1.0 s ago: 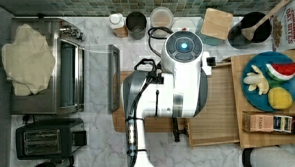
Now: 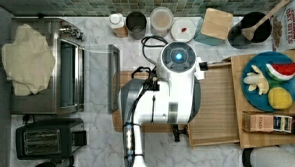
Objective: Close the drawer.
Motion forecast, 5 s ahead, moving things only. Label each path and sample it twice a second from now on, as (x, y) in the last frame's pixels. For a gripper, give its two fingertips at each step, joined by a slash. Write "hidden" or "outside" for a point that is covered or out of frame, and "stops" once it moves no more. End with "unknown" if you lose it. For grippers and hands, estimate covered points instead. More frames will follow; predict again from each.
wooden drawer with black handle: (209, 105) (209, 105) (209, 105) (209, 105) (209, 105) (209, 105) (213, 104) (226, 103) (247, 101) (257, 100) (257, 100)
gripper: (170, 85)/(166, 82) (153, 94)/(148, 93) (148, 94)/(144, 94) (153, 99)/(150, 99) (158, 117)/(154, 118) (165, 111)/(161, 111) (173, 111)/(170, 111) (183, 106)/(179, 107) (210, 105)/(207, 106) (221, 103)/(218, 104) (220, 103)/(217, 103)

